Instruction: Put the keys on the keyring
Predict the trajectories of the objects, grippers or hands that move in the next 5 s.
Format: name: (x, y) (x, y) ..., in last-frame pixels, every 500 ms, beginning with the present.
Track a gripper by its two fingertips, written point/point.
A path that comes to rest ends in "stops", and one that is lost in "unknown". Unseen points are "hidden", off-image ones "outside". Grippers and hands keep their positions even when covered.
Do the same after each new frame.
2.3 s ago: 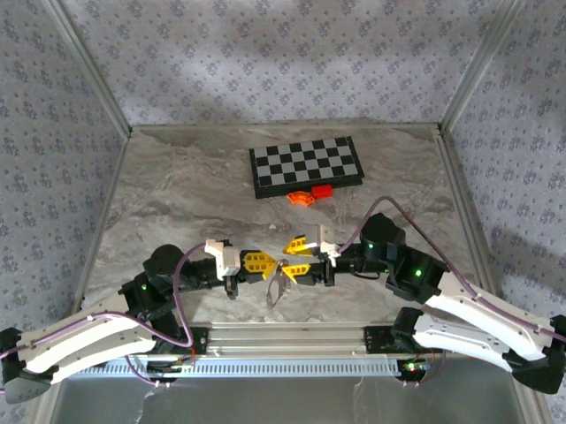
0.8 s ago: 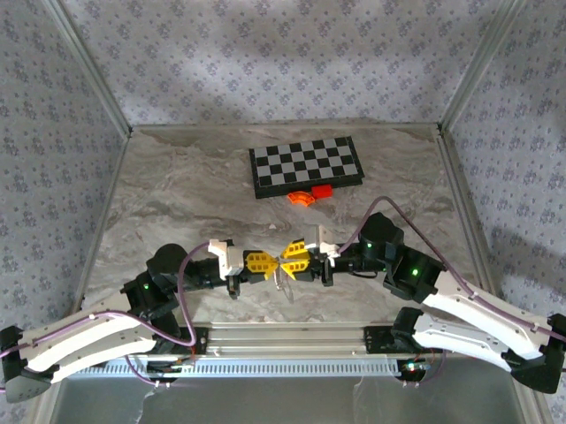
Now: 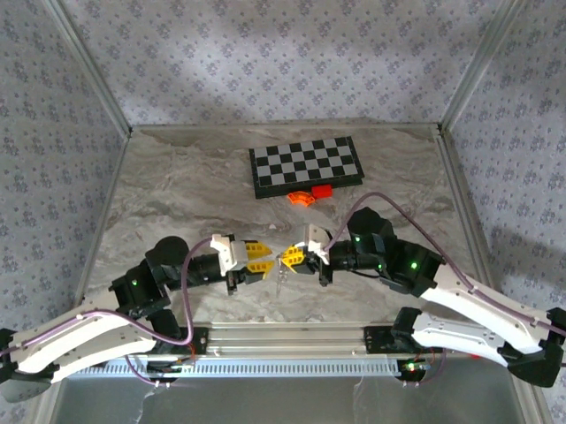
robot's left gripper: (272, 252)/(274, 261) (276, 255)/(278, 266) (278, 261)/(278, 261) (280, 261)/(280, 261) (281, 261)/(281, 261) (281, 261)/(281, 261) (279, 260)/(280, 262) (272, 249)/(275, 261) (275, 252)/(278, 265) (281, 254)/(282, 260) (280, 254)/(282, 258)

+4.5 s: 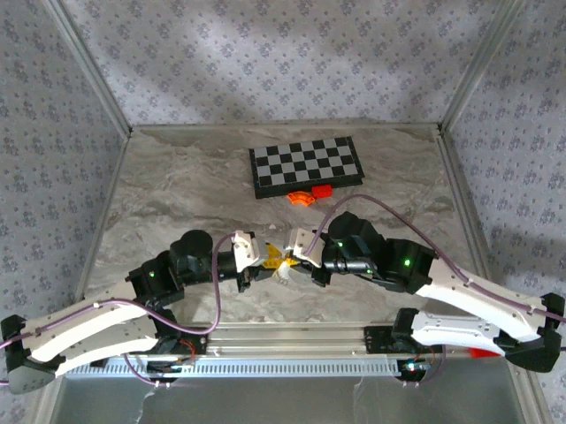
robot's right gripper: (287, 259)/(287, 259) (287, 259)/(287, 259) (287, 259)/(287, 259) (285, 261)/(286, 255) (285, 260)/(286, 256) (284, 261)/(284, 259) (286, 260)/(286, 258) (286, 264)/(287, 255) (286, 276)/(289, 261) (281, 273)/(283, 261) (279, 266)/(280, 262)

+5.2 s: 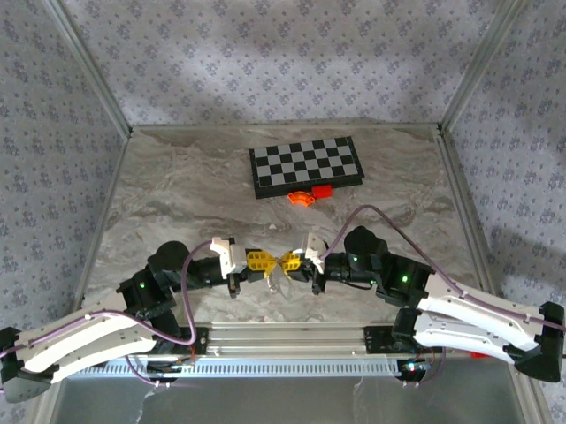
metal keyring plate with rings: (280, 281) (284, 279) (284, 278) (282, 278) (284, 267) (288, 243) (291, 226) (289, 223) (283, 222) (283, 229) (287, 238)
key with red tag: (282, 261) (284, 260) (285, 259) (288, 255) (290, 252) hidden hidden hidden hidden hidden hidden
robot's left gripper: (276, 260)/(276, 260) (278, 260)/(278, 260) (278, 261)/(278, 261) (276, 259)/(276, 259) (273, 252)/(279, 269) (255, 239)/(275, 270) (245, 235)/(268, 262) (241, 236)/(265, 261) (240, 236)/(265, 261) (233, 233)/(259, 257) (225, 232)/(253, 255)
robot's right gripper: (280, 264)/(280, 264) (283, 262)/(283, 262) (287, 260)/(287, 259) (291, 257)/(291, 257) (290, 247)/(290, 246) (297, 221)/(297, 220) (303, 210)/(303, 210) (292, 207)/(292, 207) (287, 206)/(287, 205) (287, 208)/(288, 208) (296, 225)/(296, 225)

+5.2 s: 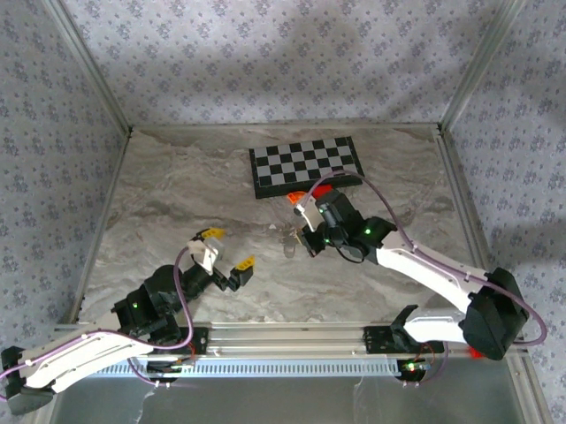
metal keyring plate with rings: (289, 241) (292, 247) (297, 255) stops
robot's left gripper: (225, 233)/(253, 255) (224, 232)/(252, 254) (224, 232)/(252, 254) (227, 234)/(255, 255) (226, 233)/(255, 254) (213, 234)/(244, 248) (184, 234)/(218, 238) (164, 230)/(200, 229) (153, 230)/(188, 228) (142, 235)/(176, 229) (146, 233)/(178, 226)
robot's right gripper: (299, 234)/(299, 234) (311, 256)/(311, 256) (317, 276)/(317, 276) (313, 282)/(313, 282) (316, 289)/(321, 287) (312, 277)/(337, 266) (324, 243)/(354, 235) (357, 219)/(390, 218) (383, 218)/(416, 224) (382, 227)/(415, 231) (380, 219)/(412, 223)

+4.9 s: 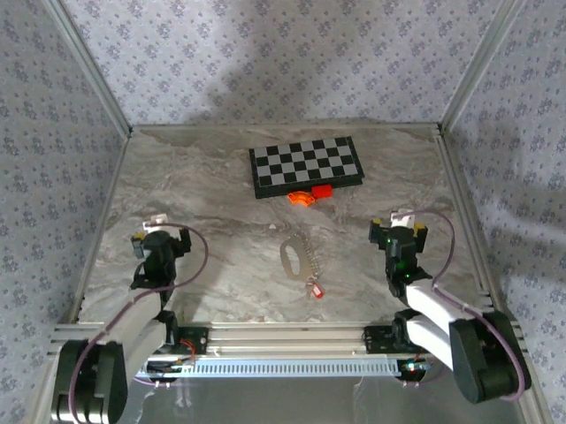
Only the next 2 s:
robot's left gripper: (144, 235)/(177, 228) (152, 215)/(183, 210) (158, 207)/(189, 203) stops
robot's right gripper: (381, 221)/(414, 225) (381, 207)/(413, 210) (385, 199)/(416, 203) stops

